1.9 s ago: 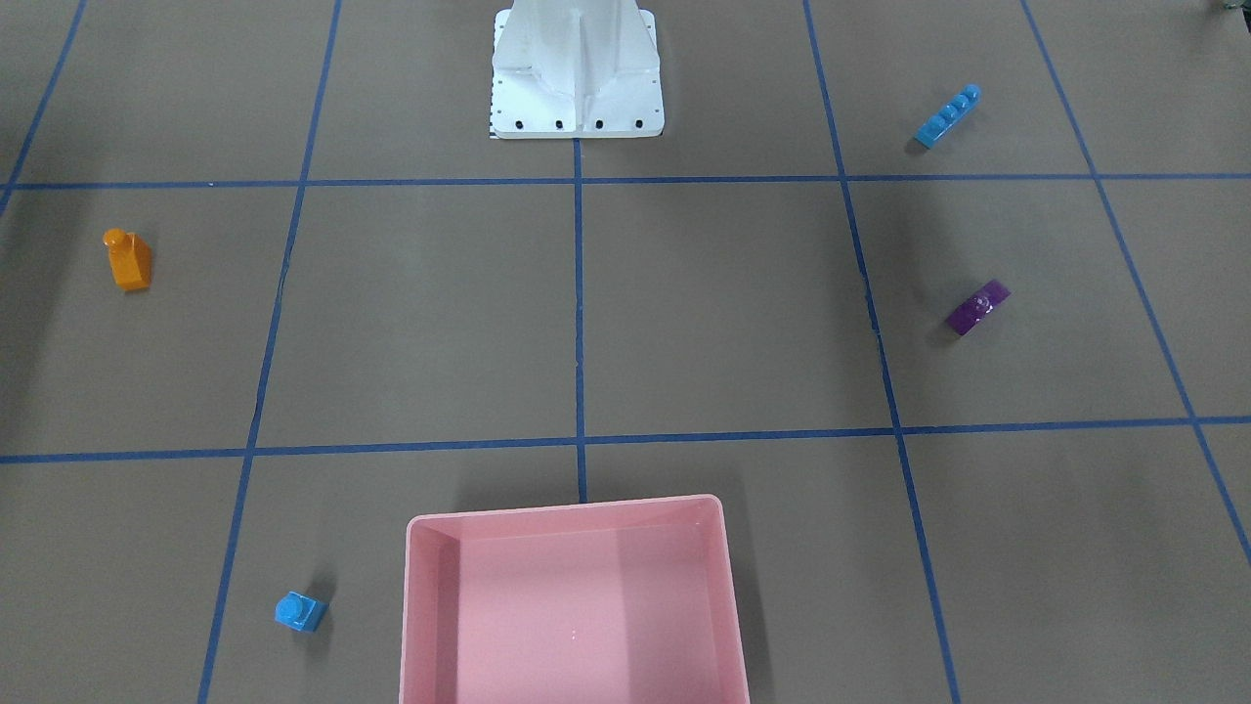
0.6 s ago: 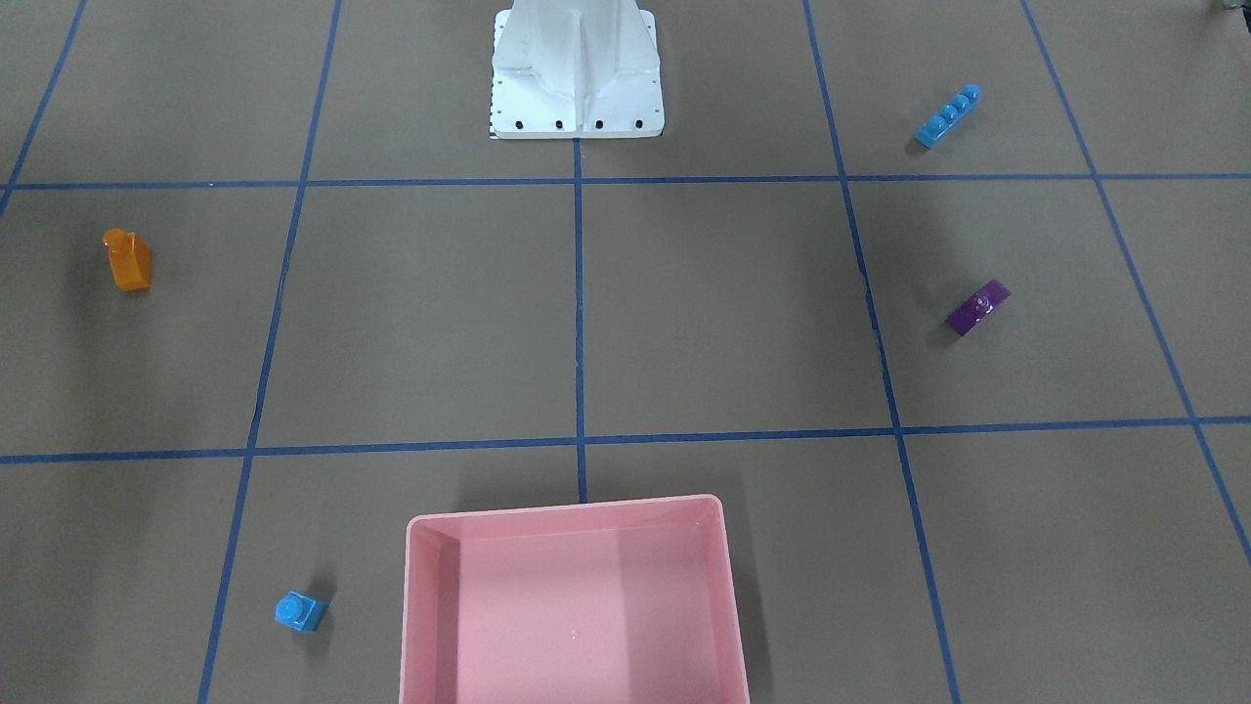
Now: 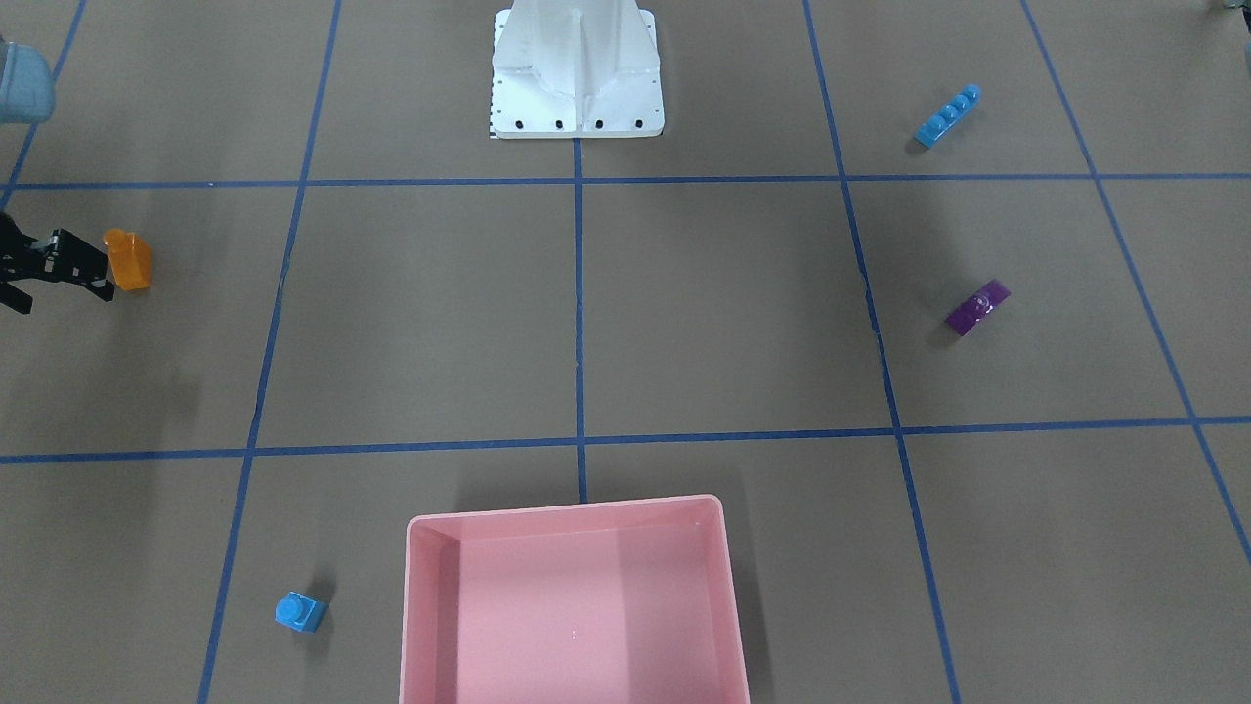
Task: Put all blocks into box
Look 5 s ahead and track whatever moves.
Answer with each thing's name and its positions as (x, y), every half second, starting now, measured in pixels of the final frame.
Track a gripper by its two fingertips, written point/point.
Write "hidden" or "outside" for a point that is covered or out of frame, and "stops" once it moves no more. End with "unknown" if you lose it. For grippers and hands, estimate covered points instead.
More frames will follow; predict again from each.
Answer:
orange block: (127, 260) (127, 260) (127, 260) (127, 260) (127, 260) (124, 259) (113, 255) (102, 252) (120, 291) (197, 339) (278, 388)
robot's left gripper: outside outside outside/(1249, 284) outside/(1240, 281) outside/(1240, 281) outside/(1238, 281) outside/(1238, 280) outside/(1210, 284) (1197, 314)/(1120, 292) (1094, 317)/(1025, 285) (1035, 319)/(972, 285)
robot's right gripper: (103, 300)/(26, 312) (150, 270)/(78, 284) (143, 252)/(73, 264) (140, 253)/(98, 260) (145, 251)/(107, 258) (148, 250)/(110, 257) (141, 251)/(114, 256) (113, 239)/(87, 244) (129, 274)/(98, 278) (209, 321)/(174, 324) (358, 405)/(321, 407)

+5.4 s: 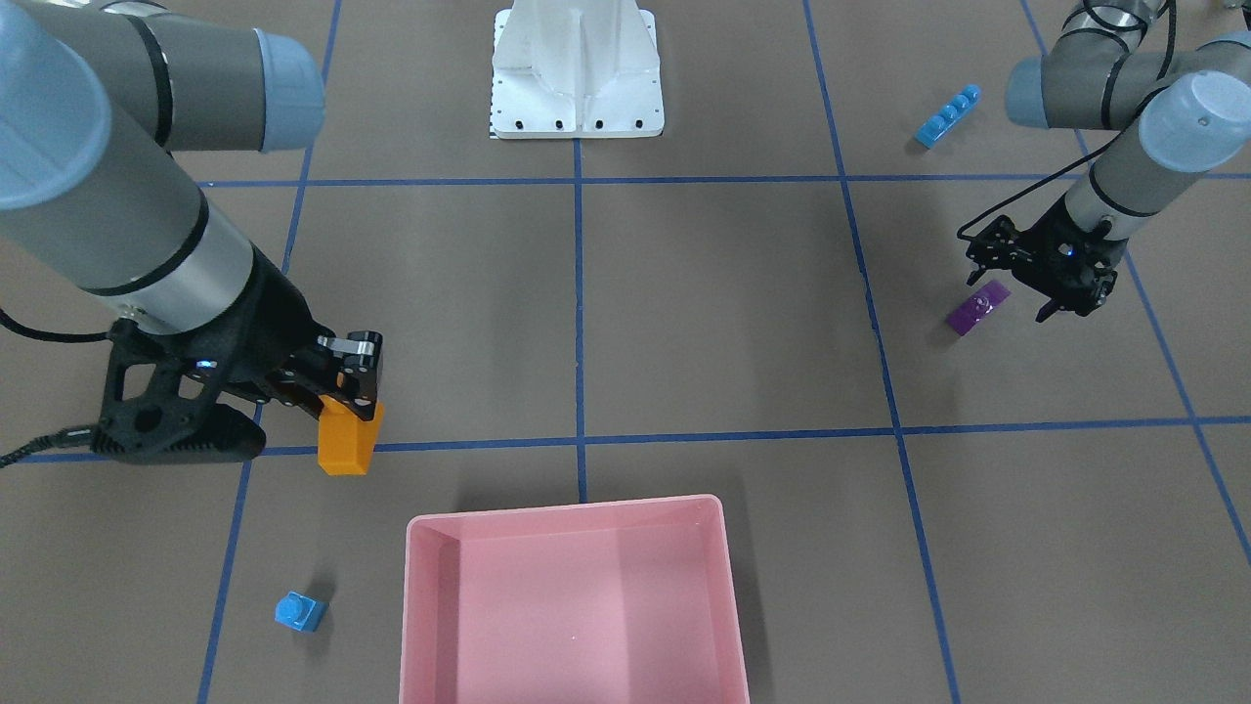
orange block: (348, 430) (419, 483) (491, 536) (562, 589) stops
purple block: (977, 307) (981, 310) (984, 312) (987, 315) (971, 289) (941, 279) (876, 327) (805, 422) (733, 516) (697, 576) (680, 593)
robot's left gripper: (1024, 324)/(964, 291) (1020, 331)/(961, 298) (1014, 330)/(960, 300) (994, 321)/(972, 309) (979, 292)/(957, 280) (946, 280)/(919, 272) (850, 352)/(821, 348) (762, 431)/(729, 431) (720, 508)/(684, 510) (712, 572)/(677, 575) (691, 590)/(657, 594)
robot's right gripper: (429, 465)/(392, 467) (473, 540)/(436, 542) (521, 570)/(487, 573) (542, 571)/(475, 577) (544, 549)/(445, 556) (419, 511)/(316, 522) (245, 525)/(140, 549) (268, 579)/(173, 606) (332, 592)/(244, 619) (332, 601)/(246, 626) (323, 605)/(241, 628)

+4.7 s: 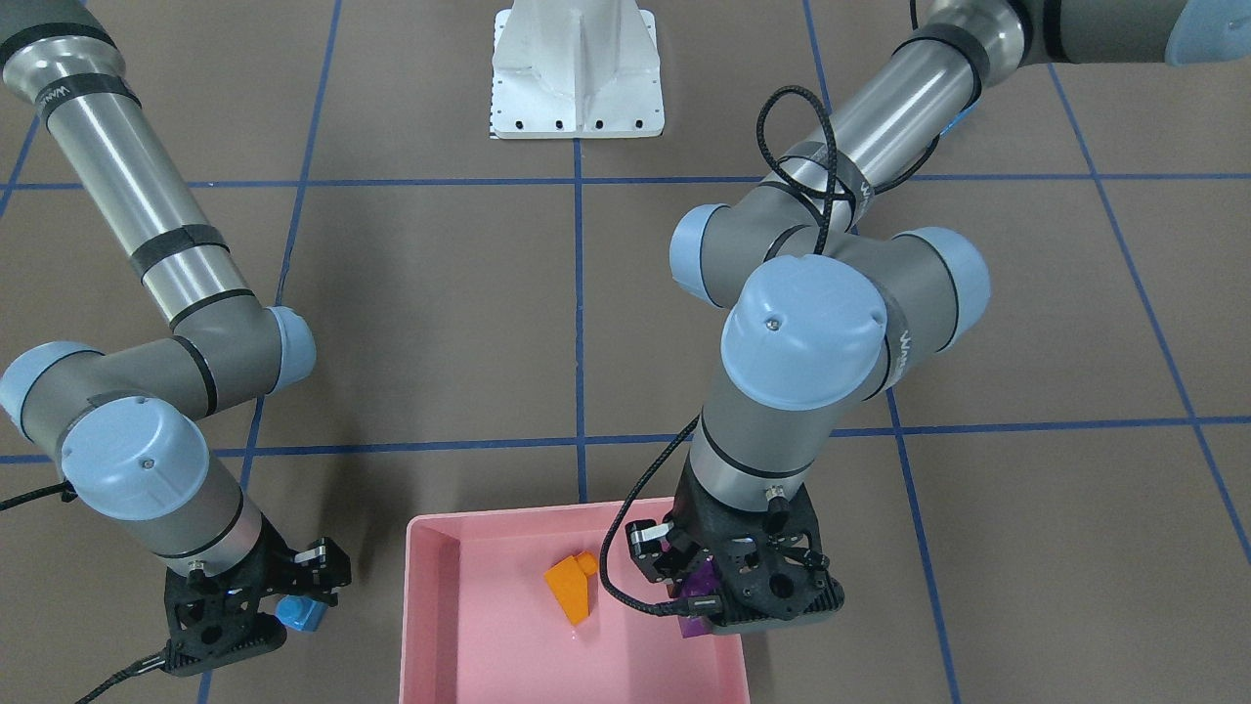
purple block: (690, 594) (672, 592) (663, 591) stops
small blue block: (299, 612) (299, 612) (291, 622) (277, 639) (285, 648) (331, 646) (377, 644) (432, 646) (489, 649) (524, 651) (524, 651)
robot's left gripper: (707, 590)/(672, 594) (678, 585)/(645, 590) (679, 586)/(645, 591) (697, 575)/(609, 587) (691, 574)/(603, 586) (692, 570)/(601, 581) (776, 535)/(685, 544) (927, 461)/(840, 459) (1038, 350)/(956, 342) (1084, 260)/(1006, 252) (1070, 193)/(1005, 182)
robot's right gripper: (327, 603)/(243, 627) (321, 606)/(245, 627) (320, 608)/(262, 625) (304, 617)/(267, 628) (264, 643)/(234, 651) (267, 646)/(234, 655) (365, 635)/(332, 642) (481, 608)/(449, 615) (529, 597)/(453, 611) (509, 578)/(411, 593) (355, 514)/(261, 525)

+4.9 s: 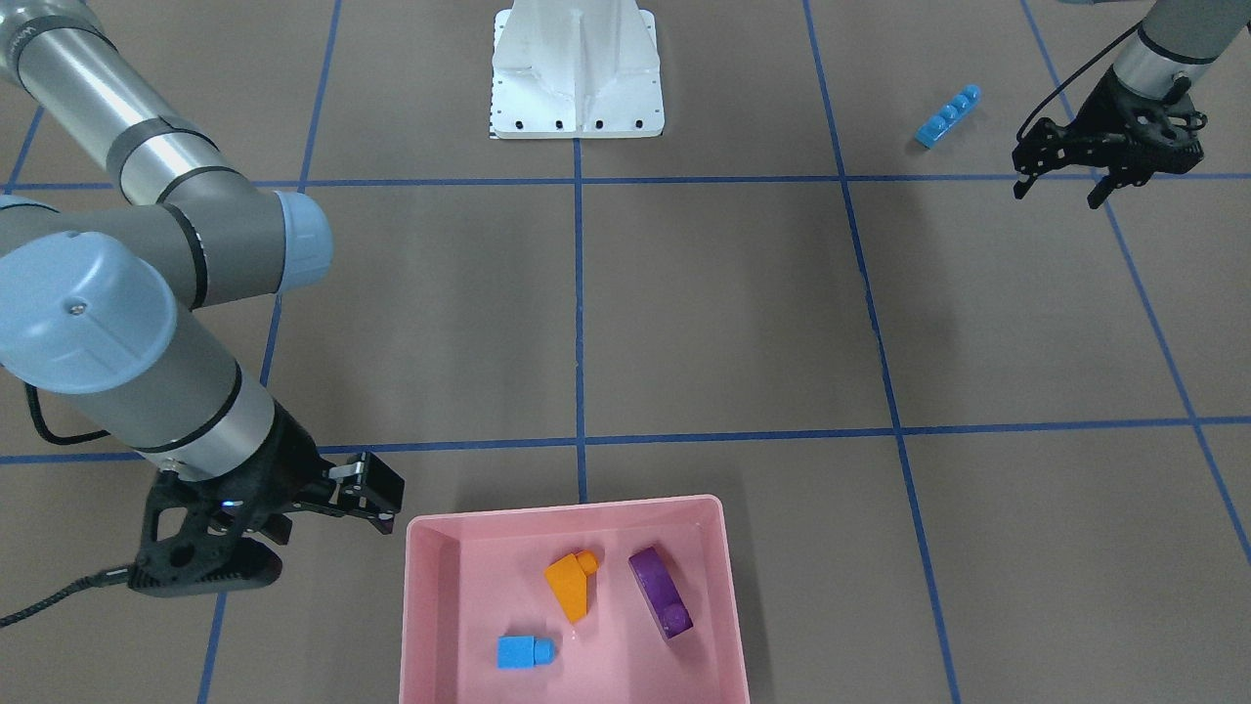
long blue block: (948, 115) (948, 115) (948, 115) (948, 115) (948, 115) (947, 117) (947, 119) (945, 120) (924, 101) (902, 91) (871, 161)
robot's left gripper: (1085, 209)/(1016, 199) (1025, 160)/(966, 148) (981, 139)/(925, 126) (982, 126)/(927, 113) (979, 121)/(924, 107) (981, 127)/(927, 114) (974, 125)/(923, 111) (950, 121)/(930, 116) (928, 92)/(908, 87) (909, 91)/(889, 85) (887, 140)/(867, 134)
robot's right gripper: (396, 531)/(300, 542) (239, 432)/(148, 447) (124, 334)/(30, 352) (66, 289)/outside (28, 252)/outside (4, 233)/outside outside outside outside outside outside

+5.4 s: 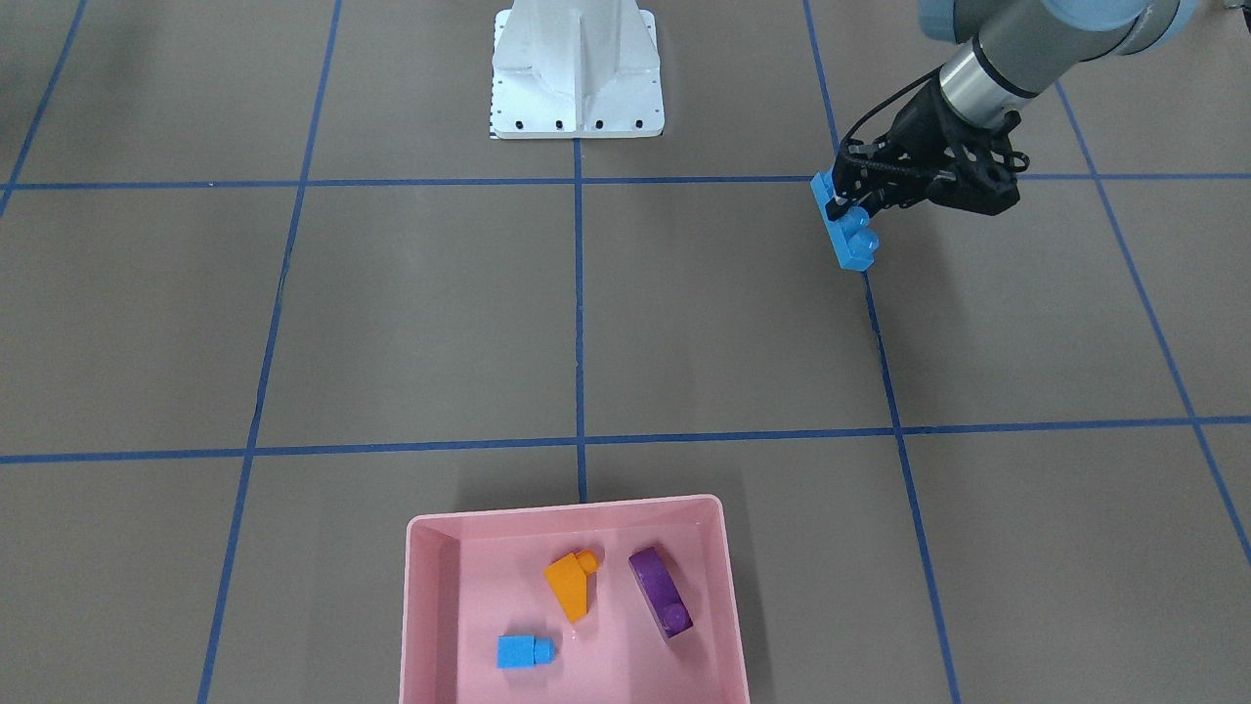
long blue block: (844, 221) (841, 260) (827, 303) (792, 357) (730, 427) (666, 499) (625, 528) (614, 558) (616, 592) (618, 614) (620, 637)
robot's left gripper: (852, 220)/(830, 216) (843, 274)/(818, 271) (846, 294)/(821, 292) (801, 356)/(775, 355) (732, 454)/(702, 457) (674, 511)/(643, 519) (625, 522)/(592, 532) (619, 534)/(587, 545) (622, 591)/(592, 602) (619, 600)/(589, 611) (631, 577)/(550, 605)

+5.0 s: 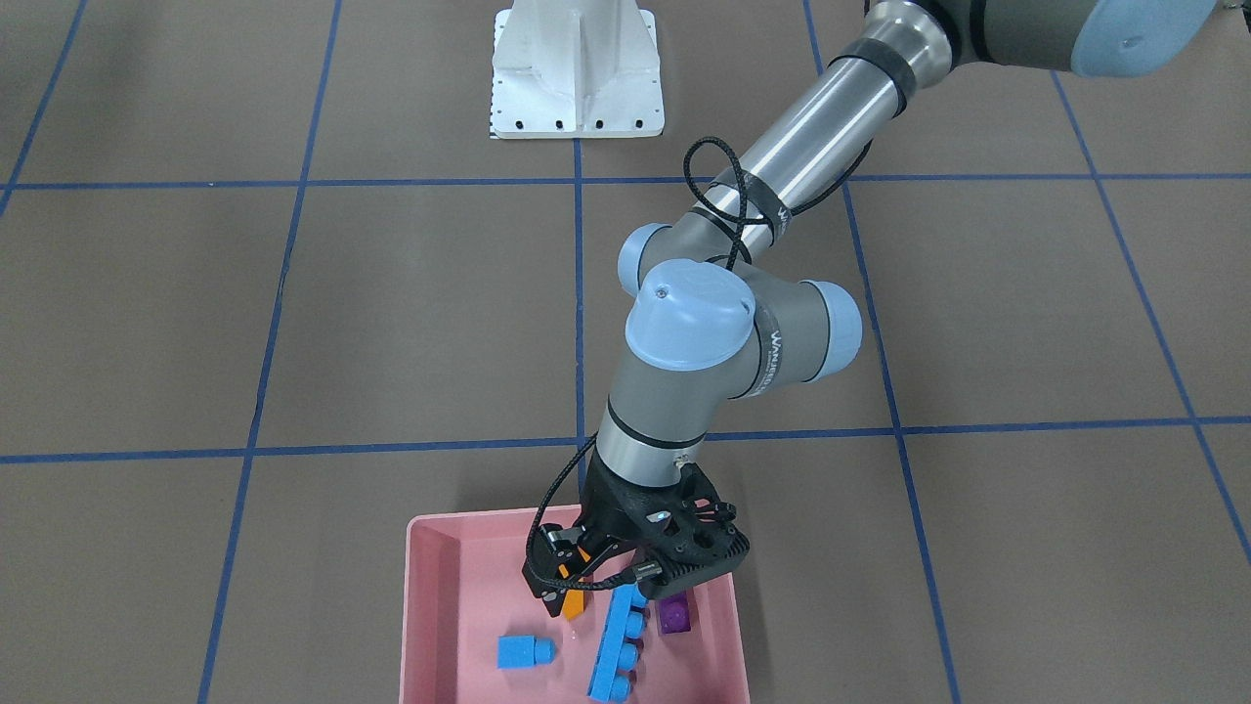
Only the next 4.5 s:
robot's left gripper: (630, 577)/(550, 605) (618, 568)/(537, 594) (609, 562)/(527, 587) (614, 563)/(532, 587) (622, 565)/(541, 591) (671, 581)/(589, 611) (884, 598)/(791, 623) (1138, 591)/(1036, 600) outside/(1191, 527) outside/(1225, 487)
robot's right gripper: outside outside outside outside outside outside outside outside (161, 550)/(110, 559) (419, 626)/(377, 632)

